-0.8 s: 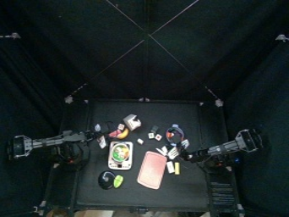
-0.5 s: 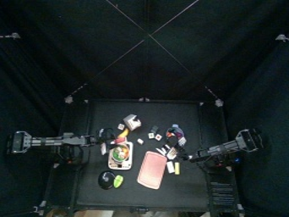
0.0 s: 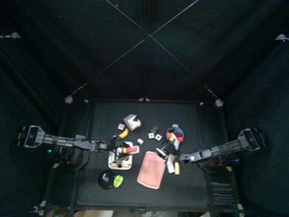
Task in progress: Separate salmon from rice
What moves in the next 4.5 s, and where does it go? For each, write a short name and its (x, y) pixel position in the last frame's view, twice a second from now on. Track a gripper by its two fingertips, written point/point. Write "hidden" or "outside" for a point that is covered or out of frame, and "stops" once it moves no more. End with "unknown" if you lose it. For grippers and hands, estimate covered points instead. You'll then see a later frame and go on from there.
pink salmon slice: (131, 149) (142, 156) (146, 157) (150, 158) (151, 157) (153, 156) (156, 156) (158, 156) (159, 155) (166, 154)
white sushi rice block: (133, 150) (143, 157) (146, 158) (150, 159) (151, 158) (150, 157) (150, 156) stops
robot's left gripper: (131, 148)/(130, 157) (142, 154)/(140, 163) (149, 156)/(147, 165) (150, 156)/(148, 165) (150, 155)/(149, 165) (150, 155)/(149, 164) (149, 152)/(148, 162) (149, 152)/(147, 162) (148, 151)/(147, 160) (145, 151)/(144, 160)
robot's right gripper: (157, 155)/(160, 145) (156, 163)/(157, 151) (155, 164)/(155, 153) (154, 163)/(155, 152) (154, 161)/(155, 151) (154, 159)/(155, 153) (156, 159)/(157, 152) (157, 158)/(158, 152) (157, 158)/(158, 151) (159, 157)/(160, 151)

